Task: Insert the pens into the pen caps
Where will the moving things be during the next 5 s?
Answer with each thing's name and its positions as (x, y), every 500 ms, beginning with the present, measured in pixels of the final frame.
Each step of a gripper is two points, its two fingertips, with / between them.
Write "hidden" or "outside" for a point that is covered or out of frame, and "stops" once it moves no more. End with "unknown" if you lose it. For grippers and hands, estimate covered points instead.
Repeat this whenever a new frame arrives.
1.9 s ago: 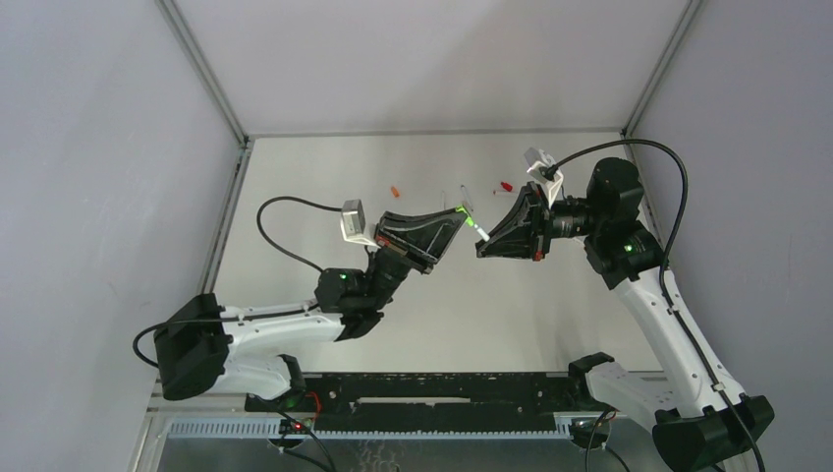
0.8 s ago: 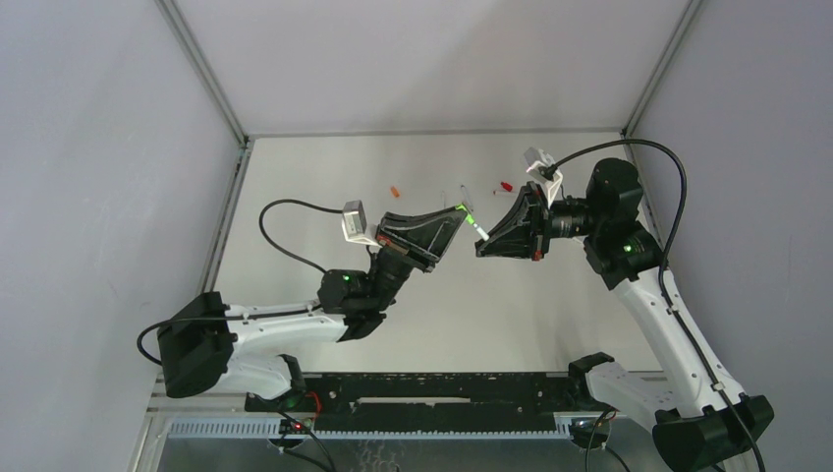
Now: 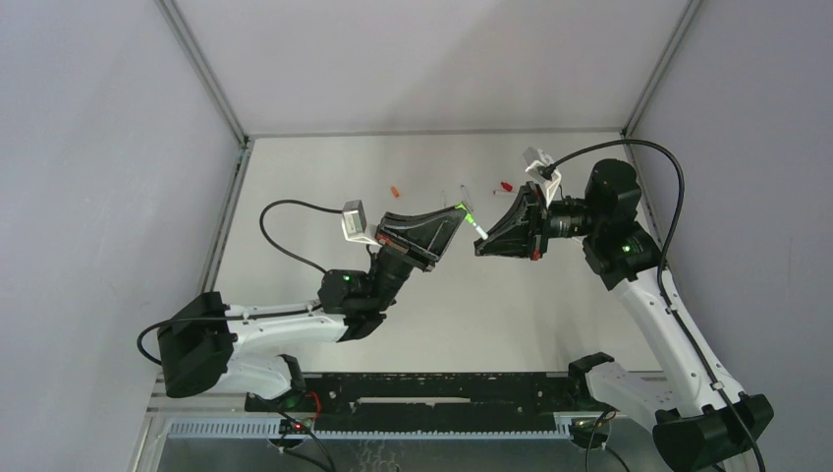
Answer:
green pen cap: (466, 213) (466, 213) (467, 214) (467, 214) (471, 214) (476, 214) (480, 214) (478, 223) (475, 232) (474, 240) (473, 243)
white pen with green tip: (482, 232) (480, 231) (480, 231) (480, 231) (484, 231) (488, 232) (492, 232) (489, 240) (487, 247) (486, 253) (485, 256)
robot's left gripper: (461, 209)/(461, 209) (461, 210)/(461, 210) (461, 210)/(461, 210) (462, 210)/(462, 210) (463, 210)/(463, 210) (471, 215)/(471, 215) (482, 217)/(482, 217) (488, 219)/(488, 219) (483, 260)/(490, 265) (445, 270)/(463, 290) (462, 261)/(476, 277)
robot's right gripper: (476, 247)/(475, 247) (475, 246)/(475, 246) (475, 247)/(475, 247) (476, 248)/(476, 247) (476, 245)/(476, 244) (478, 247)/(478, 246) (483, 247)/(483, 246) (486, 245)/(486, 245) (482, 263)/(482, 263) stops

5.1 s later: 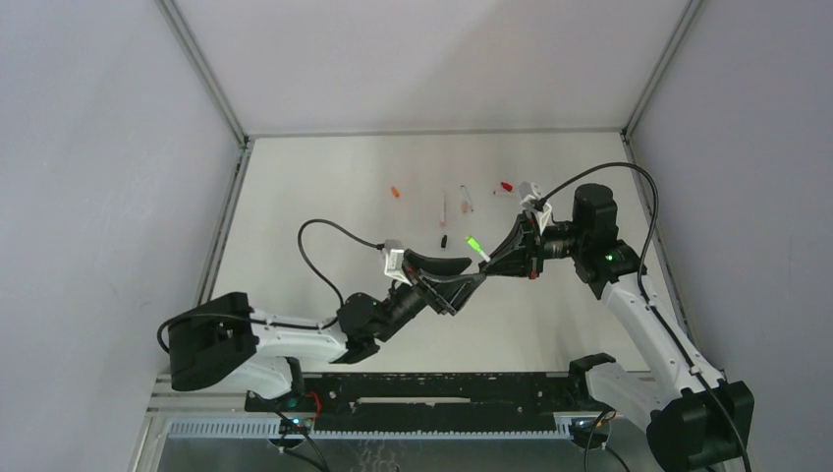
green pen cap: (472, 243) (474, 244) (475, 243) (434, 239) hidden hidden hidden hidden hidden (337, 252) (337, 252)
white pen with green tip: (485, 256) (485, 257) (487, 257) (445, 257) (392, 267) (359, 271) (346, 269) stops
robot's left gripper: (469, 260)/(481, 274) (477, 246)/(484, 254) (485, 247)/(485, 247) (447, 250)/(447, 250) (393, 250)/(393, 250) (356, 258)/(356, 258) (342, 259)/(344, 258) (334, 256)/(345, 252) (353, 248)/(371, 242) (364, 225)/(378, 226) (358, 210)/(374, 212)
robot's right gripper: (480, 268)/(480, 268) (480, 269)/(480, 268) (481, 269)/(480, 265) (483, 277)/(482, 255) (486, 269)/(490, 248) (487, 267)/(491, 246) (488, 266)/(492, 245) (493, 261)/(499, 240) (508, 252)/(517, 231) (519, 247)/(530, 227) (542, 242)/(554, 225)

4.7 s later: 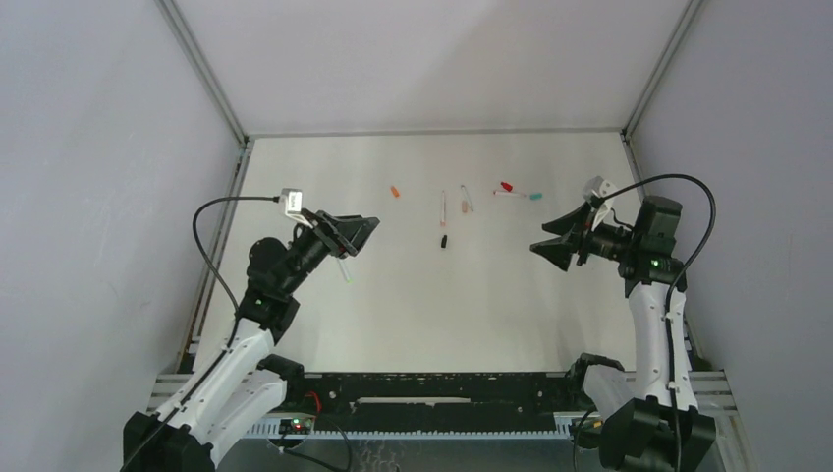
robot's left gripper: (362, 217)/(376, 219) (358, 206)/(379, 207) (365, 207)/(393, 214) (377, 128)/(406, 144) (390, 146)/(416, 164) (392, 156)/(417, 172) (391, 156)/(416, 171) (383, 153)/(409, 167) (374, 171)/(385, 168) (379, 171)/(392, 166) (381, 188)/(392, 184)
robot's right gripper: (532, 245)/(543, 226) (543, 243)/(555, 226) (534, 234)/(547, 219) (549, 223)/(562, 213) (560, 235)/(573, 228) (561, 238)/(575, 232) (530, 218)/(539, 213) (491, 178)/(499, 173) (509, 208)/(517, 204) (522, 203)/(530, 197) (521, 204)/(529, 196)

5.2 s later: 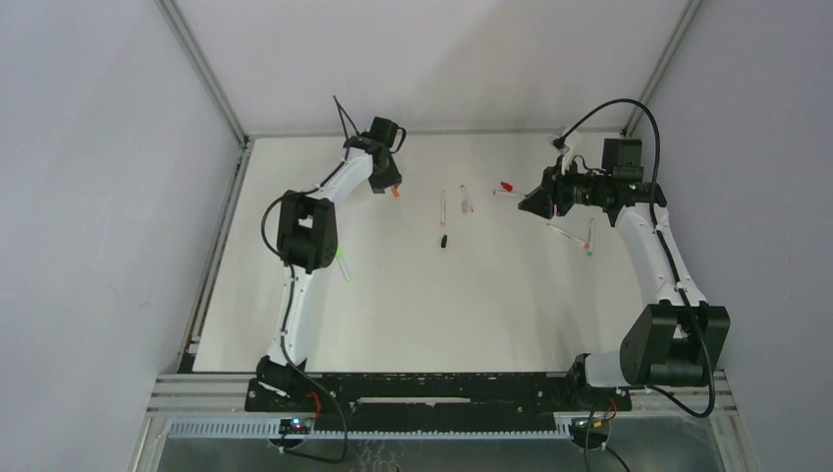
orange pen cap: (396, 192) (396, 192) (389, 213) (388, 245) (392, 270) hidden (392, 270) stops
robot's left gripper: (385, 191)/(396, 187) (390, 193)/(396, 190) (392, 199)/(394, 198) (389, 266)/(392, 266) (385, 272)/(399, 273) (362, 255)/(391, 261) (343, 255)/(379, 260) stops
robot's right gripper: (519, 205)/(527, 197) (518, 206)/(525, 199) (519, 207)/(526, 200) (516, 211)/(523, 203) (517, 218)/(524, 210) (525, 218)/(545, 191) (543, 218)/(563, 200) (563, 234)/(579, 224) (565, 241)/(578, 233) (569, 243)/(574, 240) (565, 245)/(570, 242)

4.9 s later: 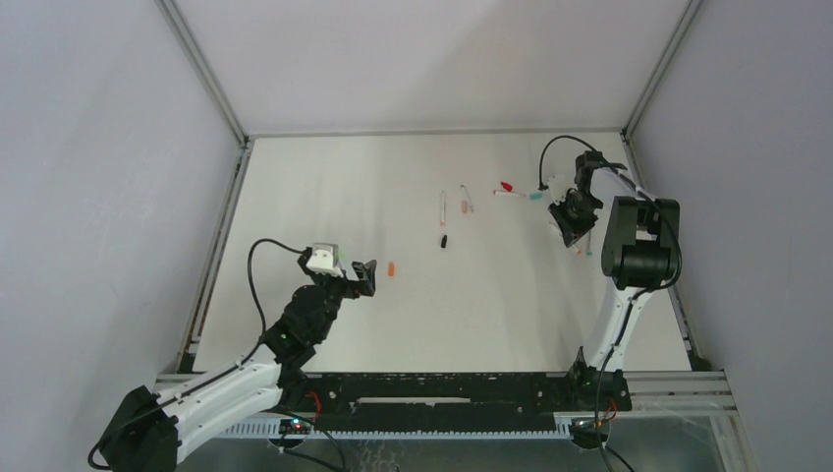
white pen with orange tip: (564, 237) (558, 237) (520, 228) (489, 243) (478, 252) (476, 255) (475, 251) (474, 240) (476, 244) (479, 253) (478, 254)
robot's left gripper: (338, 256)/(374, 260) (338, 255)/(373, 259) (351, 254)/(380, 261) (407, 259)/(423, 274) (454, 239)/(466, 251) (477, 245)/(479, 247) (472, 234)/(472, 234) (473, 231)/(474, 232) (473, 230)/(473, 230) (441, 233)/(450, 243) (386, 250)/(413, 257)
robot's right gripper: (565, 245)/(570, 241) (563, 244)/(564, 243) (530, 226)/(531, 225) (491, 250)/(491, 249) (480, 261)/(479, 260) (477, 265)/(476, 264) (477, 275)/(472, 258) (469, 268)/(466, 257) (464, 259)/(463, 258) (469, 269)/(468, 267) (470, 270)/(469, 268)

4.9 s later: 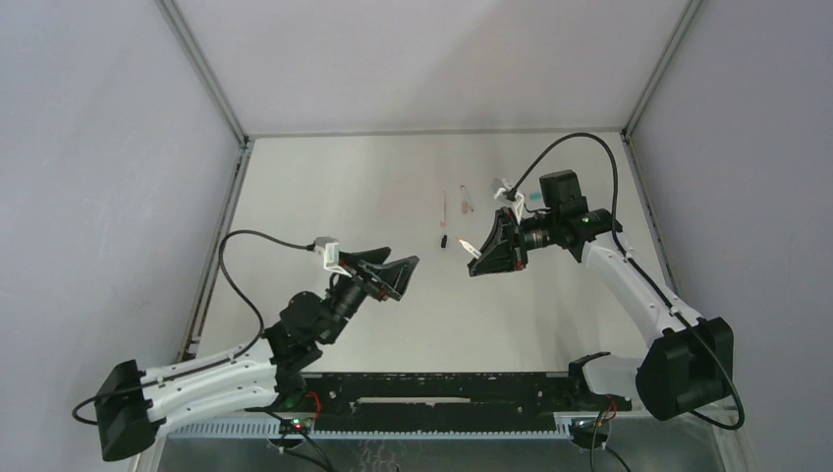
orange pen cap: hidden hidden (392, 270) (392, 270) (392, 270) hidden (389, 270) (391, 271) (391, 271) (406, 251) (429, 226)
robot's left gripper: (390, 248)/(415, 256) (365, 261)/(397, 262) (382, 251)/(404, 251) (382, 263)/(399, 265) (383, 249)/(404, 251) (381, 262)/(397, 264) (386, 268)/(397, 270) (389, 270)/(395, 271) (393, 271)/(394, 271) (405, 248)/(407, 248) (431, 226)/(431, 227)
robot's right gripper: (470, 270)/(469, 268) (471, 270)/(470, 268) (471, 269)/(471, 267) (472, 269)/(471, 267) (478, 262)/(477, 260) stops

